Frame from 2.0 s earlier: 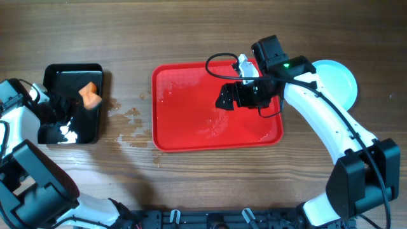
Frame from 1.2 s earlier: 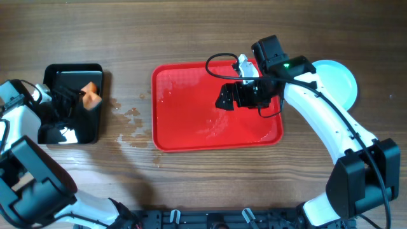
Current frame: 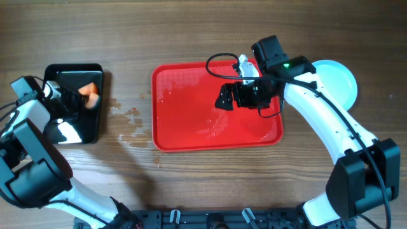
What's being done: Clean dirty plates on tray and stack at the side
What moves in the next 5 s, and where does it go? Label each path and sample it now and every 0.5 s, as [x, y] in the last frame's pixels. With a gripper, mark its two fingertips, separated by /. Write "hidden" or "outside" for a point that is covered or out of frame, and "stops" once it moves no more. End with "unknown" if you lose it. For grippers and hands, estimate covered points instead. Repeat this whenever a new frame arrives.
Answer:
green and orange sponge: [89, 95] [65, 104] [57, 116] hidden [59, 100] [64, 102] [68, 106] [71, 108] [72, 109] stops
robot's left gripper: [89, 98]/[89, 98] [54, 102]/[54, 102] [46, 111]/[46, 111] [59, 112]/[59, 112] [65, 102]/[65, 102] [58, 101]/[72, 102] [64, 84]/[78, 80] [58, 100]/[58, 100] [65, 111]/[65, 111] [61, 110]/[61, 110] [67, 96]/[67, 96]

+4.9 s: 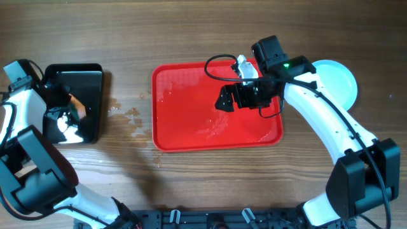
green and orange sponge: [74, 107] [73, 109] [71, 107] [74, 105] [82, 99] stops
robot's left gripper: [67, 97]/[67, 97] [65, 101]/[65, 101] [57, 114]/[57, 113] [66, 107]/[66, 107] [72, 95]/[72, 95] [71, 88]/[71, 88] [76, 93]/[76, 92] [80, 100]/[82, 97] [58, 104]/[78, 80] stops
robot's right gripper: [217, 107]/[242, 104] [217, 107]/[242, 105] [217, 106]/[241, 104] [216, 106]/[241, 103] [216, 106]/[241, 104] [216, 106]/[242, 104] [216, 106]/[241, 104] [216, 105]/[241, 104] [217, 107]/[242, 108] [236, 130]/[265, 129] [248, 139]/[279, 140]

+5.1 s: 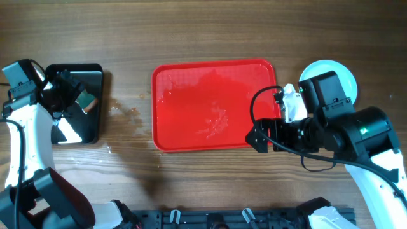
robot's left gripper: [60, 106]/[80, 83] [60, 106]/[80, 83] [60, 106]/[80, 83] [60, 106]/[80, 83] [60, 106]/[80, 83] [60, 106]/[80, 83] [60, 106]/[80, 83] [58, 107]/[78, 83] [64, 106]/[88, 84] [114, 119]/[141, 111] [119, 124]/[146, 122]
robot's right gripper: [248, 139]/[279, 139] [250, 116]/[281, 115] [275, 122]/[307, 112] [284, 119]/[318, 108] [286, 117]/[318, 113] [287, 118]/[322, 115] stops

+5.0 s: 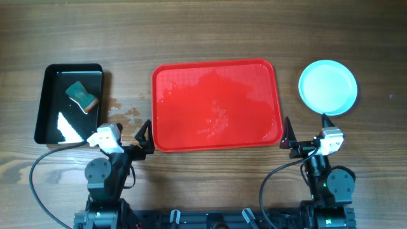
robot's left gripper: [119, 124]/[146, 122] [114, 123]/[144, 124] [110, 122]/[142, 123] [114, 119]/[148, 127] [112, 119]/[147, 126] [103, 122]/[138, 123] [104, 121]/[139, 124] [103, 121]/[139, 124] [100, 122]/[136, 123] [95, 124]/[131, 122] [95, 124]/[131, 122]

